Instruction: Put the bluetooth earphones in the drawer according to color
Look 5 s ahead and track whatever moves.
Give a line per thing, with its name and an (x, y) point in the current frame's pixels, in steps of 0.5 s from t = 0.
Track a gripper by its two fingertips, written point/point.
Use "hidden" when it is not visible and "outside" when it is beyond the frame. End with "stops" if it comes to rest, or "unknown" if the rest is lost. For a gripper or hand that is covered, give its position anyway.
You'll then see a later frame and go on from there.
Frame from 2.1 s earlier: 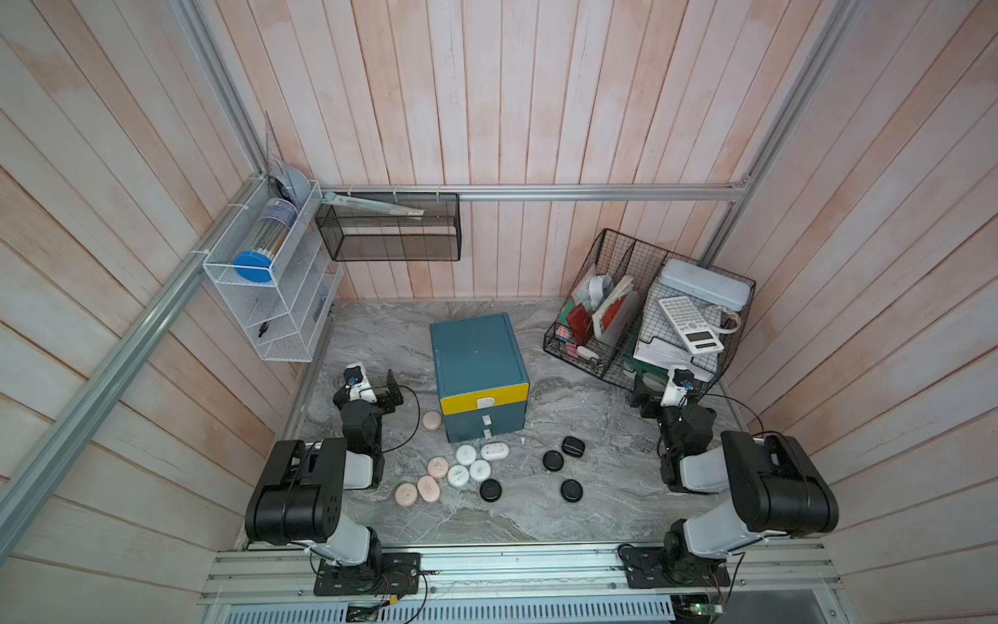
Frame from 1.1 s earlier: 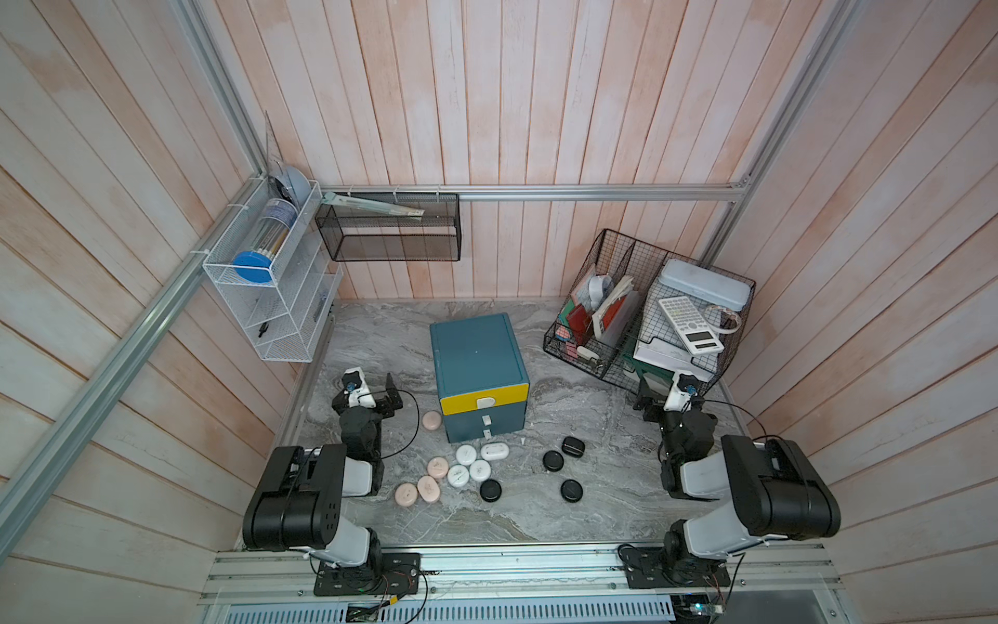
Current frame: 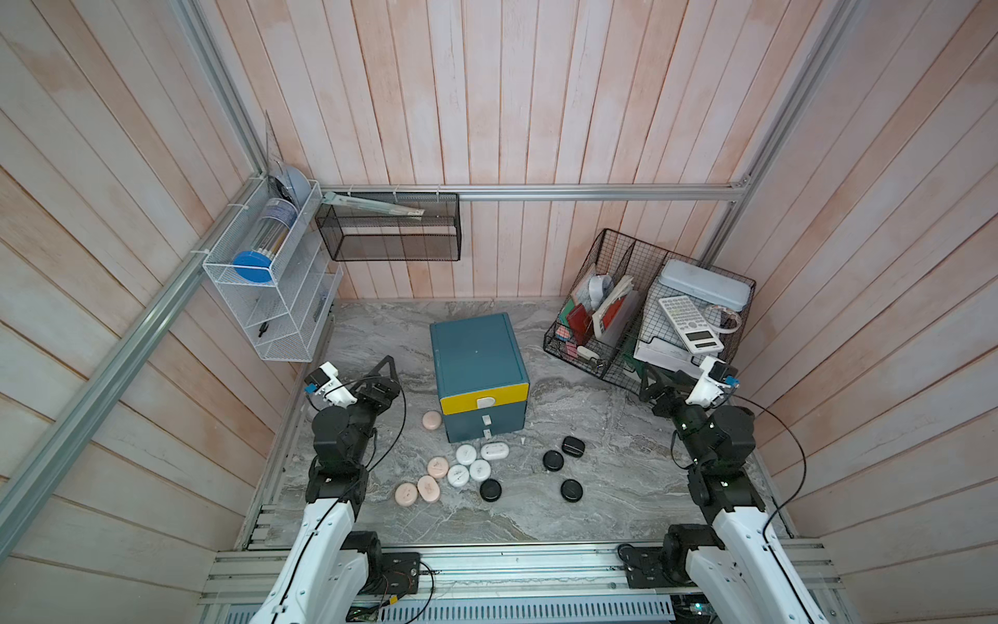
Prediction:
teal drawer cabinet: (480, 374) (480, 374) (477, 370) (471, 361) (466, 354) (465, 351) stops
yellow drawer: (480, 368) (480, 368) (478, 363) (473, 352) (470, 344) (469, 340) stops
robot's left gripper: (369, 376)/(391, 358) (410, 387)/(425, 368) (399, 374)/(422, 357) (402, 376)/(429, 362) (398, 373)/(426, 359) (409, 358)/(439, 340) stops
robot's right gripper: (644, 364)/(677, 372) (569, 385)/(588, 379) (527, 389)/(545, 380) (511, 352)/(528, 348) (519, 364)/(536, 359) (502, 369)/(518, 363) (485, 363)/(499, 358) (482, 364)/(495, 360) (486, 366)/(496, 363) (484, 366)/(501, 362) (477, 362)/(493, 359)

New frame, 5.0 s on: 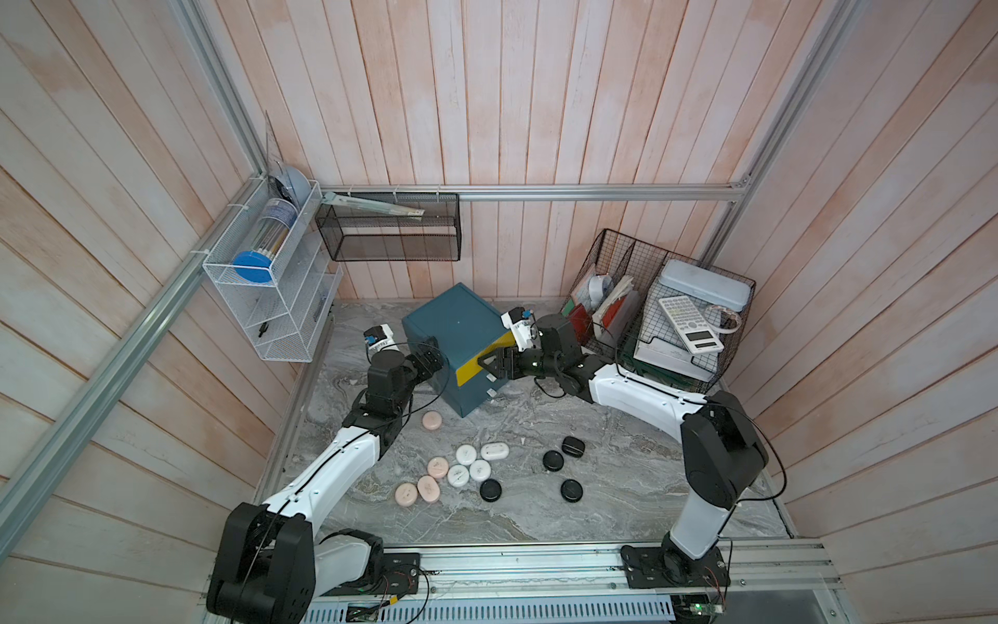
yellow drawer: (465, 337) (458, 334) (458, 334) (458, 334) (458, 334) (457, 332) (456, 330) (455, 329) (456, 330) (466, 335) (488, 350)
robot's right gripper: (477, 362)/(493, 359) (474, 359)/(486, 357) (483, 367)/(493, 366) (481, 361)/(498, 358) (478, 357)/(499, 351) (480, 353)/(495, 349) (476, 349)/(489, 346) (472, 347)/(485, 344) (473, 347)/(483, 345) (489, 355)/(498, 353) (512, 370)/(520, 367)

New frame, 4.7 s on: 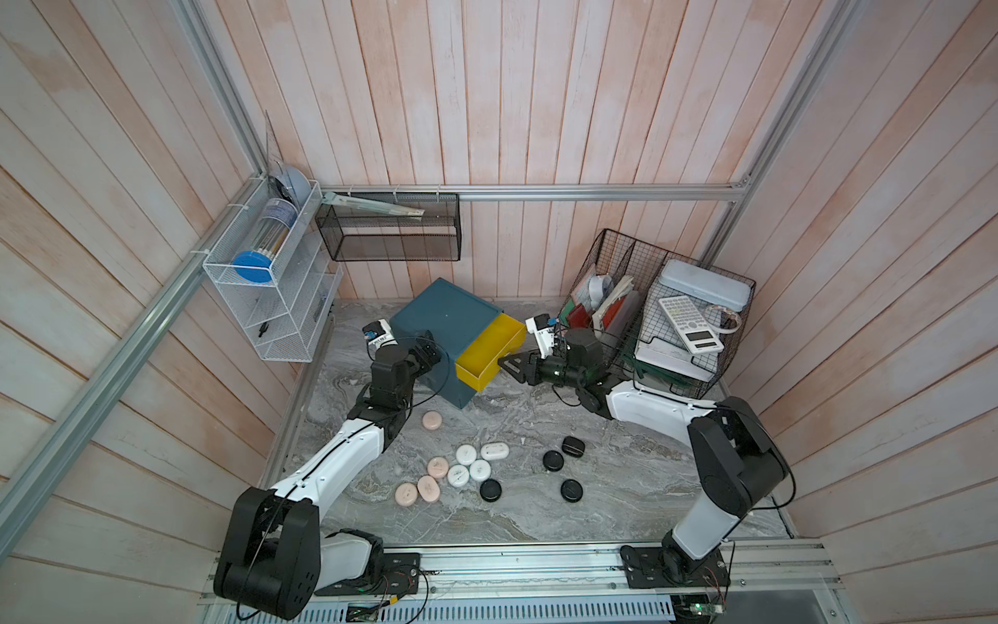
yellow drawer: (477, 343) (496, 354) stops
black oblong earphone case: (572, 446) (572, 446) (572, 446) (572, 446) (572, 446) (572, 446) (572, 446) (572, 446) (572, 454) (571, 467) (569, 472)
robot's left gripper: (397, 352)/(430, 334) (397, 352)/(429, 334) (393, 357)/(426, 340) (390, 368)/(422, 351) (414, 385)/(445, 372) (416, 393)/(449, 383) stops
robot's right gripper: (498, 362)/(507, 360) (515, 372)/(524, 369) (521, 374)/(532, 370) (537, 376)/(560, 373) (590, 395)/(612, 402) (582, 417)/(606, 424) (561, 431)/(591, 432) (545, 428)/(570, 424) (544, 443)/(569, 439) (550, 460)/(572, 456) (553, 467)/(576, 463)

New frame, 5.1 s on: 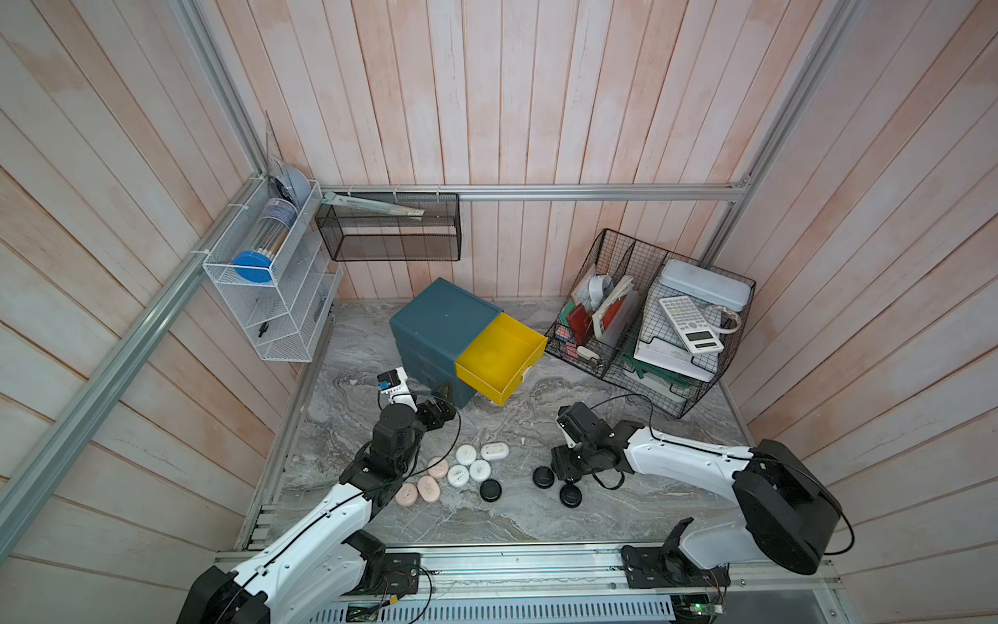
black oblong earphone case: (569, 473) (569, 473) (571, 475) (571, 476) (571, 476) (569, 476) (569, 478) (568, 478) (569, 474) (564, 452) hidden
robot's right gripper: (553, 468)/(576, 463) (551, 467)/(575, 462) (555, 465)/(573, 461) (548, 431)/(565, 427) (554, 469)/(583, 460) (554, 479)/(579, 471) (553, 482)/(578, 473) (556, 481)/(579, 474) (558, 478)/(578, 473) (553, 439)/(573, 434) (538, 358)/(560, 353)

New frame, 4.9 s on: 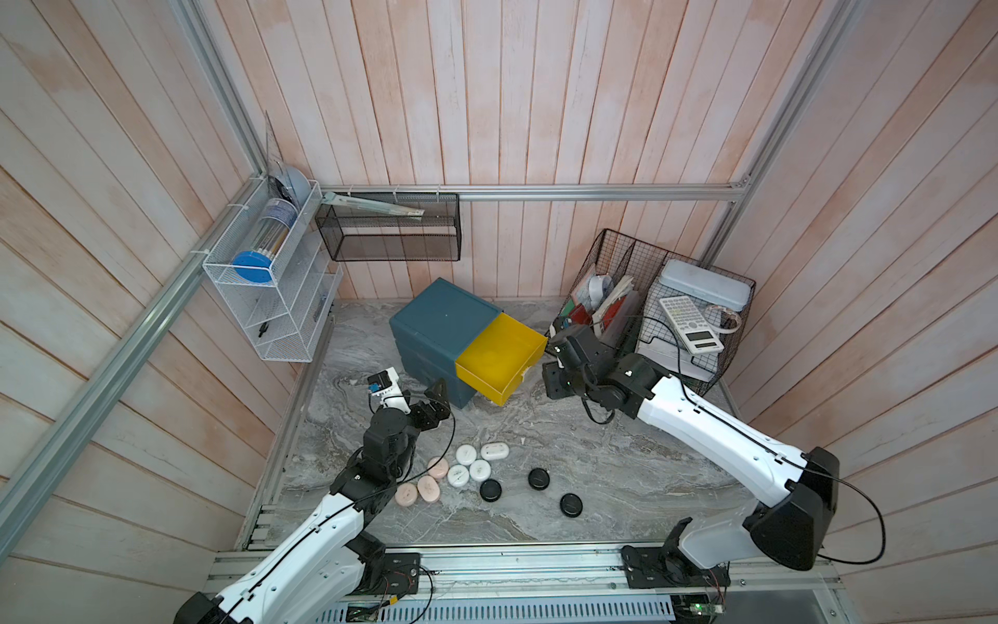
robot's left gripper: (409, 391)/(443, 380) (405, 390)/(439, 379) (409, 389)/(440, 378) (451, 431)/(484, 424) (470, 471)/(503, 474) (472, 486)/(503, 491) (478, 485)/(500, 488) (480, 478)/(499, 481) (474, 451)/(500, 453) (472, 486)/(501, 491) (476, 492)/(497, 495)
robot's right gripper: (543, 374)/(565, 370) (512, 334)/(535, 328) (516, 339)/(554, 329) (566, 377)/(606, 372) (579, 391)/(619, 392) (586, 390)/(625, 396) (589, 394)/(625, 403) (589, 396)/(624, 404) (585, 403)/(620, 412) stops

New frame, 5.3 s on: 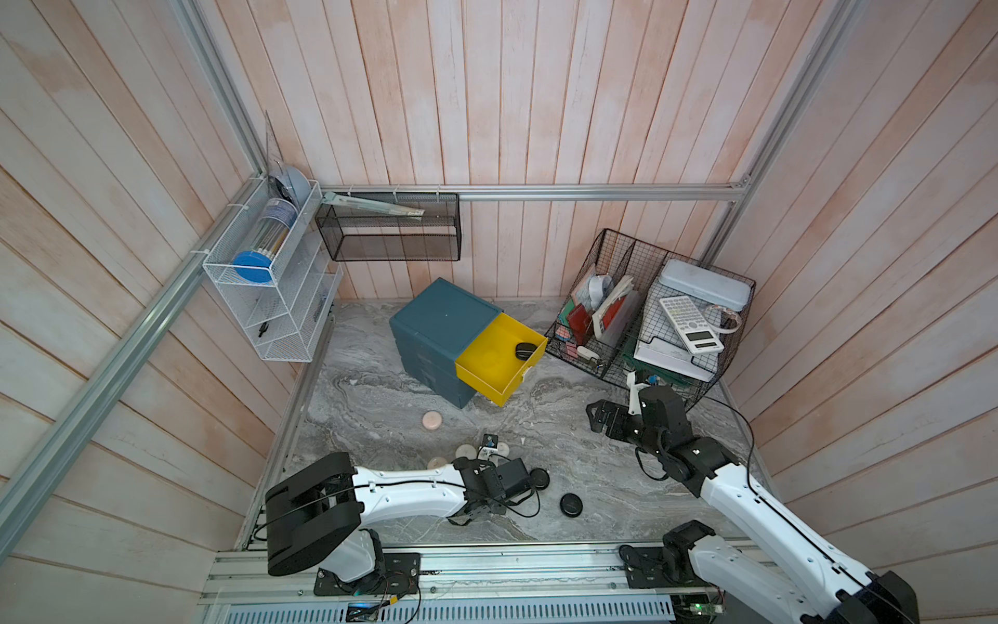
robot's left gripper: (477, 489)/(498, 493) (484, 436)/(507, 439) (477, 367)/(500, 369) (468, 360)/(500, 363) (433, 370)/(478, 369) (399, 395)/(440, 384) (391, 395)/(431, 381) stops
robot's right gripper: (588, 407)/(622, 417) (588, 409)/(622, 419) (580, 415)/(612, 421) (563, 434)/(590, 434) (541, 460)/(568, 451) (531, 475)/(557, 462) (524, 485)/(549, 471) (521, 484)/(544, 468) (528, 486)/(547, 473) (527, 482)/(545, 470) (499, 441)/(516, 428)

